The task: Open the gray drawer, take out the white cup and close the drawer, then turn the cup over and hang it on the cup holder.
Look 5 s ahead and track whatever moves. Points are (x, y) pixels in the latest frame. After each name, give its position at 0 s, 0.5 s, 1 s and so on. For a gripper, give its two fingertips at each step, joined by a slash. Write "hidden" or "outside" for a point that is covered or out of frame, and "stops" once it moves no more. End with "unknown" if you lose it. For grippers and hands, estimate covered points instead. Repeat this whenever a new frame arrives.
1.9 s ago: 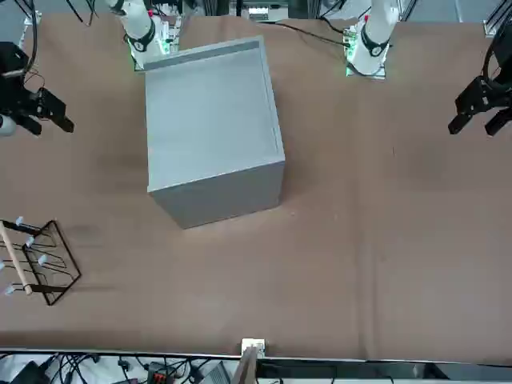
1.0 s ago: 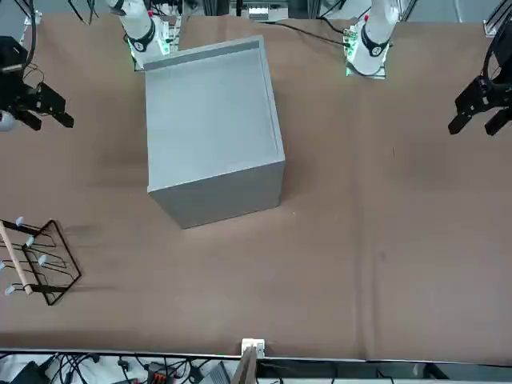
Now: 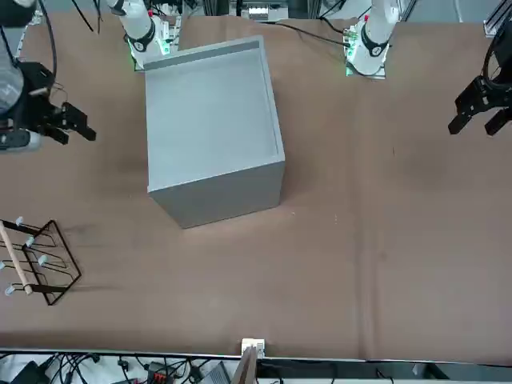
left gripper: (94, 137)/(66, 141) (111, 135)/(87, 142) (126, 134)/(105, 142) (136, 135)/(114, 145) (143, 137)/(123, 149) (147, 140)/(126, 151) (149, 142)/(129, 153) (152, 142)/(133, 154) (154, 143)/(135, 155) stops

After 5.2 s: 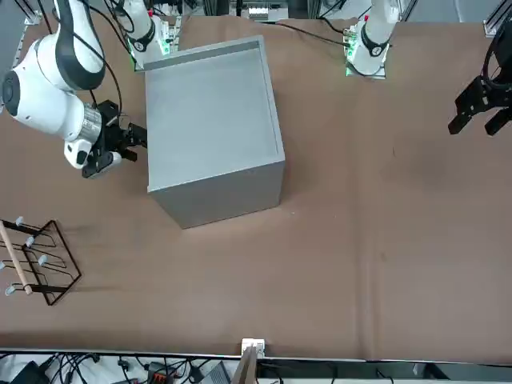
gray drawer with wooden interior: hidden (182, 140) (165, 144) (149, 148) (138, 151) (129, 153) stops
white cup: hidden hidden hidden (151, 153) (139, 156) (129, 158) stops
left gripper: (155, 145)/(136, 158) (154, 145)/(135, 158) (133, 146)/(116, 159) (114, 146)/(99, 159) (101, 145)/(87, 160) (87, 146)/(73, 161) (71, 140)/(53, 154) (56, 134)/(34, 147) (75, 129)/(50, 137) (96, 130)/(73, 131) (114, 140)/(97, 134)

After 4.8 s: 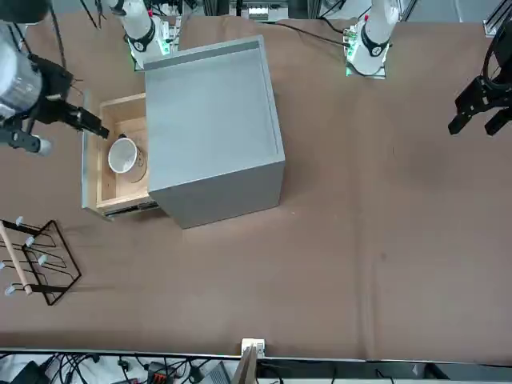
white cup: (127, 159) (127, 159) (127, 159) (127, 159) (127, 159) (127, 159) (127, 159) (125, 162) (123, 163) (118, 157) (101, 144)
left gripper: (107, 134)/(86, 130) (121, 145)/(107, 139) (133, 150)/(126, 146) (138, 149)/(132, 147) (138, 142)/(133, 149) (138, 139)/(132, 150) (139, 139)/(131, 150) (136, 142)/(131, 150) (133, 143)/(130, 148) (130, 139)/(126, 143) (116, 128)/(113, 132)

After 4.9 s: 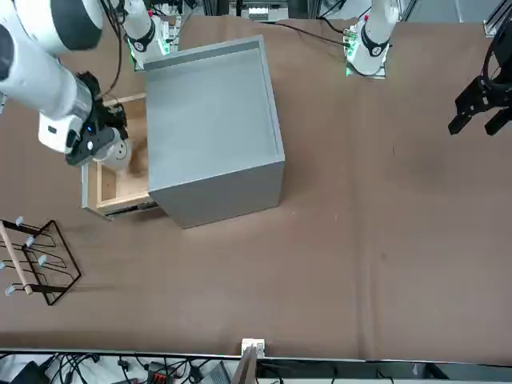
white cup: (110, 149) (72, 130) (31, 132) (23, 153) (32, 172) (48, 180) (55, 187) (62, 192) (66, 190) (70, 188) (71, 188)
left gripper: (125, 133)/(122, 137) (90, 113)/(86, 116) (44, 113)/(40, 116) (33, 133)/(27, 138) (39, 152)/(34, 160) (52, 161)/(50, 169) (57, 168)/(56, 176) (62, 173)/(60, 182) (65, 170)/(62, 186) (67, 167)/(64, 190) (61, 162)/(58, 189)

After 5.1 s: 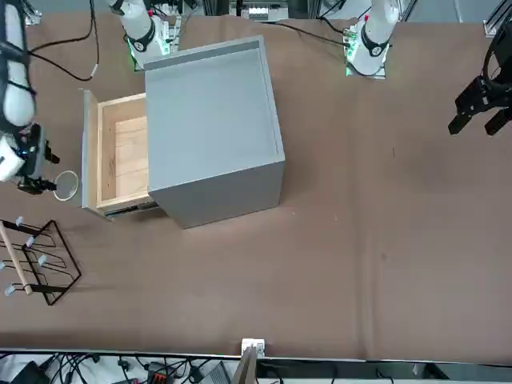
gray drawer with wooden interior: (126, 154) (126, 154) (126, 154) (129, 153) (140, 150) (156, 147) (170, 143) (182, 140) hidden hidden hidden
left gripper: (58, 161)/(55, 188) (55, 158)/(41, 180) (66, 165)/(55, 174) (82, 167)/(77, 172) (98, 167)/(93, 173) (118, 165)/(114, 170) (135, 162)/(131, 167) (149, 158)/(146, 164) (153, 158)/(150, 163) (154, 158)/(150, 163) (134, 160)/(128, 166)

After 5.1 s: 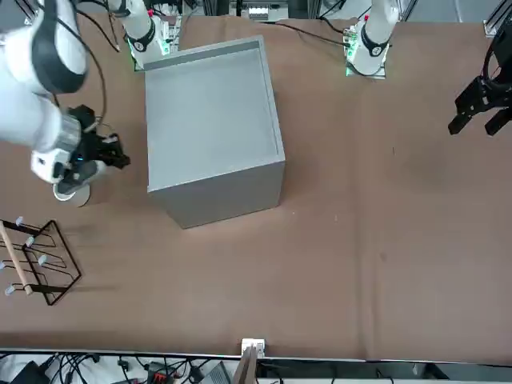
left gripper: (129, 161)/(122, 166) (95, 154)/(84, 160) (73, 148)/(54, 155) (58, 146)/(33, 153) (44, 145)/(20, 154) (30, 144)/(11, 156) (16, 143)/(2, 158) (22, 145)/(7, 168) (38, 154)/(25, 179) (48, 162)/(34, 186) (58, 174)/(43, 195)

